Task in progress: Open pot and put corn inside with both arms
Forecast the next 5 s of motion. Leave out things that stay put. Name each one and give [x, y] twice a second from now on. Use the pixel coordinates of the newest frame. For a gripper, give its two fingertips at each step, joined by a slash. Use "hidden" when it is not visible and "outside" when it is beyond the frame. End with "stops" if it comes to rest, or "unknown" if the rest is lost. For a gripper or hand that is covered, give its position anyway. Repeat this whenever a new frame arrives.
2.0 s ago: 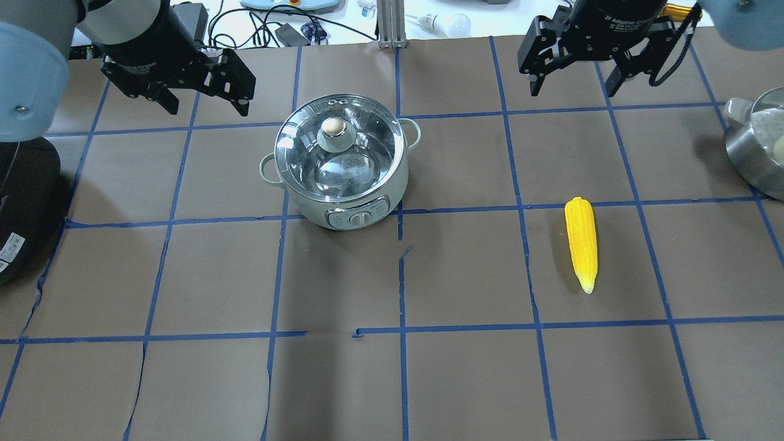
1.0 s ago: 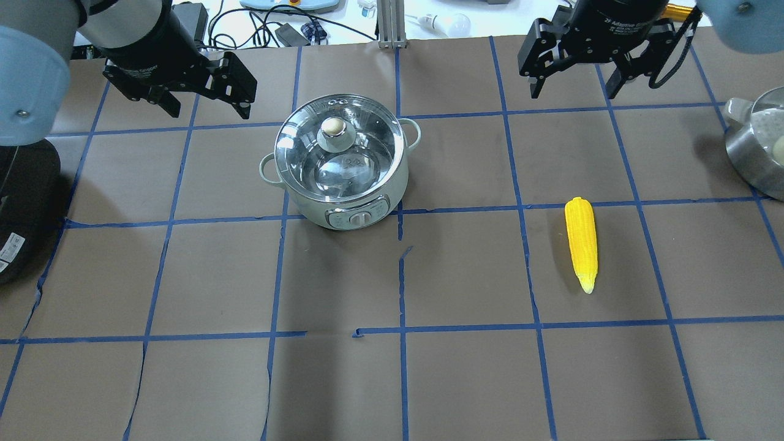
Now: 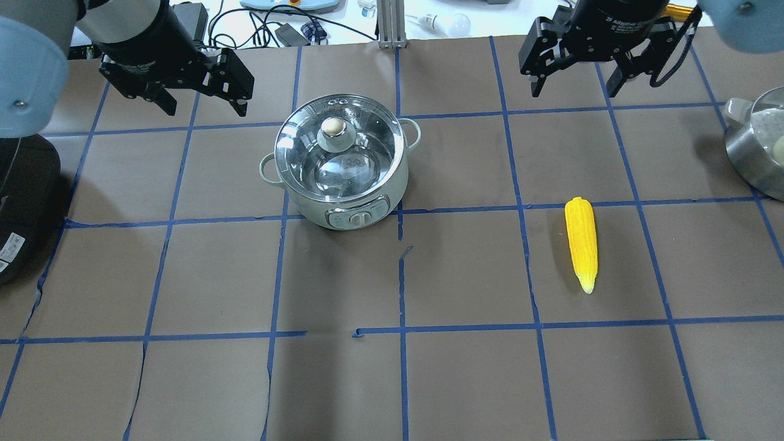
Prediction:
robot's left gripper: [179, 110]/[243, 110] [227, 112]/[288, 106] [293, 113]/[345, 103] [309, 123]/[357, 115] [309, 129]/[354, 123] [310, 132]/[354, 126] [314, 138]/[350, 133] [319, 138]/[346, 135] stops

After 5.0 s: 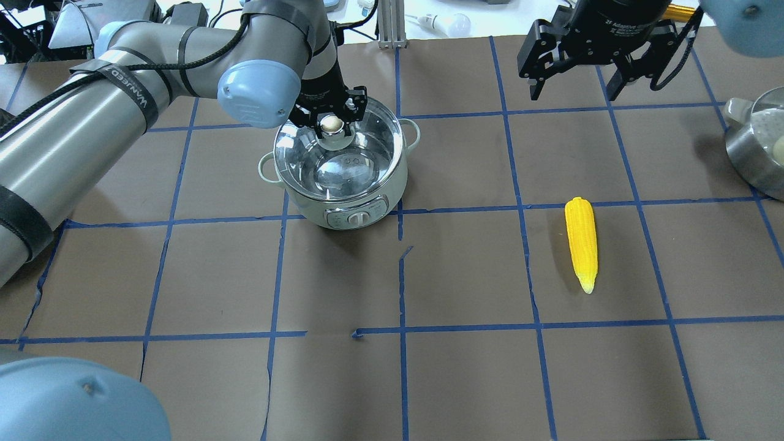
glass pot lid: [337, 146] [310, 132] [236, 130] [158, 162] [141, 195] [154, 204] [159, 207] [164, 209] stops
robot's left gripper: [321, 134]/[347, 131] [309, 119]/[336, 116] [216, 110]/[243, 109] [127, 144]/[152, 144] [121, 187]/[144, 188] [137, 196]/[159, 195] [141, 199]/[163, 197] [145, 201]/[167, 200] [147, 200]/[170, 198] [154, 174]/[185, 175] [176, 130]/[220, 126]
robot's right gripper: [536, 94]/[606, 95] [537, 94]/[607, 95] [538, 95]/[608, 95] [539, 95]/[609, 96] [536, 95]/[605, 96] [538, 89]/[607, 90] [537, 93]/[606, 95] [522, 106]/[588, 109] [516, 114]/[580, 117] [517, 109]/[581, 111] [545, 125]/[605, 126]

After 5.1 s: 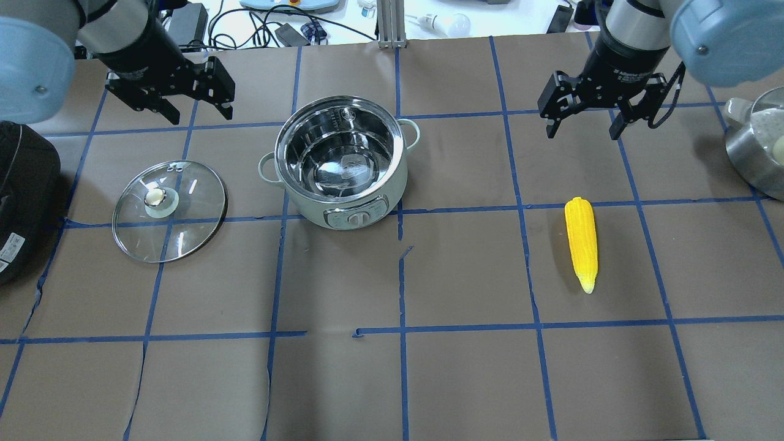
yellow corn cob: [582, 243] [582, 243] [582, 243] [582, 240] [585, 227] [571, 184] [492, 148] [411, 138] [361, 146] [349, 152] [347, 157]
robot's left gripper: [180, 120]/[228, 115] [188, 112]/[253, 108] [197, 117]/[263, 114] [190, 118]/[257, 115] [192, 119]/[258, 115] [192, 116]/[258, 113] [192, 124]/[258, 121] [195, 130]/[260, 129] [197, 135]/[262, 134] [195, 137]/[259, 137] [180, 149]/[246, 150]
robot's right gripper: [553, 134]/[611, 136] [566, 193]/[617, 193] [563, 229]/[609, 228] [567, 239]/[598, 239] [575, 231]/[594, 230] [568, 180]/[584, 178] [490, 131]/[506, 130] [379, 124]/[396, 124] [347, 132]/[364, 134] [332, 142]/[360, 145] [350, 119]/[399, 123]

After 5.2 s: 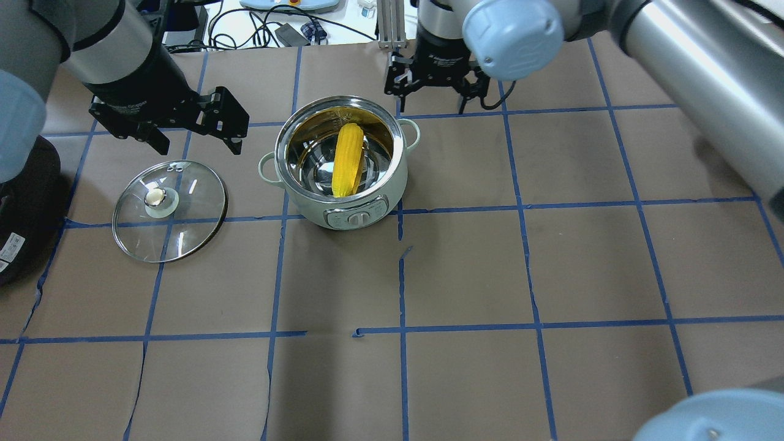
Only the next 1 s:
robot's right gripper: [404, 107]/[457, 109] [511, 94]/[578, 90] [538, 86]/[612, 79]

